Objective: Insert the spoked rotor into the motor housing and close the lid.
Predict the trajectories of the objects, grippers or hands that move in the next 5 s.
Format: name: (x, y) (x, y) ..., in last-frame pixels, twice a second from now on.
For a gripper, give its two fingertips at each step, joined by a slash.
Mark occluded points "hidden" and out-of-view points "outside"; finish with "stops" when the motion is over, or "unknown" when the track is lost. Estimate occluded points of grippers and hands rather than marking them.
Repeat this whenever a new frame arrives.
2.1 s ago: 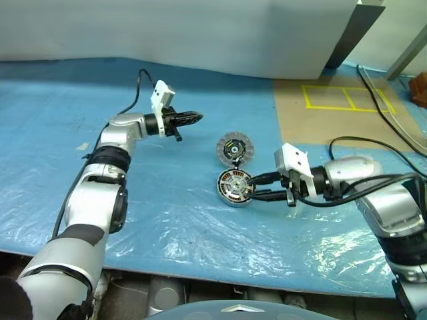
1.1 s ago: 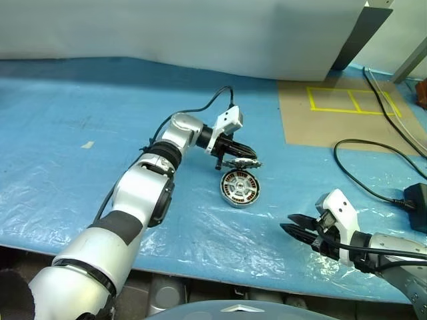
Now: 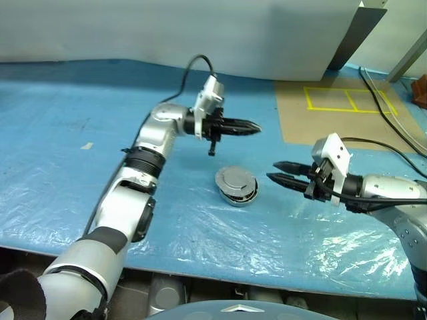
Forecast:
round gray motor lid: (236, 181) (234, 182) (231, 183) (229, 187) (227, 190) (227, 190) (226, 191) (226, 191) (226, 190) (227, 189) (228, 187)
left gripper: (261, 130)/(260, 127) (220, 145)/(219, 142) (223, 145)/(222, 143) (225, 145)/(225, 143) (227, 147)/(226, 145) (227, 147)/(226, 145) (225, 146)/(225, 144) (225, 148)/(224, 146) (223, 150)/(222, 148) stops
right gripper: (266, 175)/(273, 165) (230, 189)/(242, 162) (227, 188)/(236, 169) (230, 182)/(236, 171) (231, 179)/(236, 169) (225, 188)/(234, 167) (223, 199)/(231, 173) (223, 201)/(229, 173) (222, 202)/(227, 173) (221, 199)/(226, 173) (223, 194)/(228, 173)

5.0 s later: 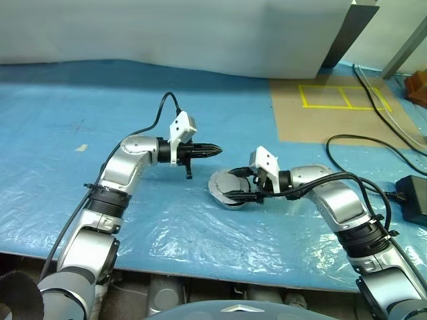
round gray motor lid: (228, 187) (232, 185) (234, 185) stops
left gripper: (222, 151)/(222, 149) (225, 152)/(225, 150) (226, 153)/(226, 151) (227, 155)/(227, 153) (224, 177)/(223, 175) (223, 177)/(222, 175) stops
right gripper: (223, 194)/(228, 173) (227, 193)/(232, 171) (228, 194)/(233, 171) (231, 194)/(236, 171) (229, 193)/(235, 171) (228, 193)/(235, 172) (228, 194)/(235, 172) (229, 192)/(239, 166) (240, 179)/(253, 163) (248, 188)/(252, 193) (241, 183)/(245, 190)

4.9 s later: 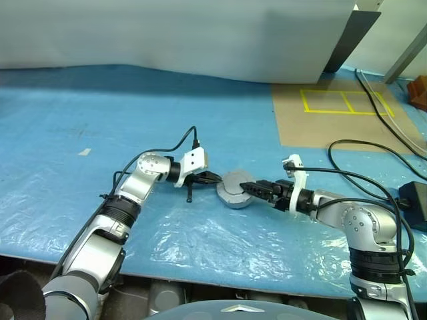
round metal motor housing: (236, 191) (236, 189) (230, 189) (230, 186) (230, 184) (229, 181) (223, 159) (222, 154) stops
round gray motor lid: (237, 186) (236, 187) (230, 188) (230, 184) (230, 181) (229, 178) (223, 156) stops
left gripper: (222, 180)/(222, 178) (220, 180)/(219, 178) (234, 158)/(233, 156) (216, 131)/(215, 130) (202, 111)/(201, 111) (173, 89)/(171, 89) (141, 177)/(139, 178) (199, 169)/(196, 173) (199, 157)/(194, 164) (211, 162)/(206, 169) (226, 151)/(220, 161)
right gripper: (240, 184)/(244, 191) (246, 178)/(250, 186) (240, 178)/(244, 186) (240, 172)/(243, 182) (240, 167)/(243, 179) (240, 164)/(242, 177) (237, 142)/(239, 157) (234, 137)/(237, 152) stops

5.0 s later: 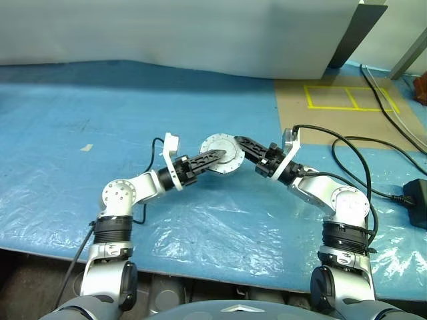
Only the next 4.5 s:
round metal motor housing: (223, 155) (223, 156) (218, 146) (211, 134) (204, 121) (165, 123) (138, 133) (137, 134) hidden (129, 136)
round gray motor lid: (222, 153) (223, 154) (218, 144) (211, 132) (204, 120) (164, 120) (137, 130) (135, 130) hidden (127, 132)
left gripper: (226, 151)/(220, 161) (236, 149)/(228, 159) (229, 138)/(222, 150) (221, 126)/(215, 137) (213, 113)/(208, 125) (169, 113)/(167, 126) (134, 121)/(135, 134) (127, 109)/(123, 128) (199, 113)/(180, 108) (219, 144)/(203, 129)
right gripper: (234, 137)/(238, 152) (235, 138)/(238, 153) (234, 138)/(238, 152) (232, 138)/(237, 152) (230, 139)/(236, 151) (229, 144)/(235, 155) (225, 150)/(231, 159) (225, 150)/(230, 157) (238, 139)/(256, 136) (239, 141)/(262, 134)

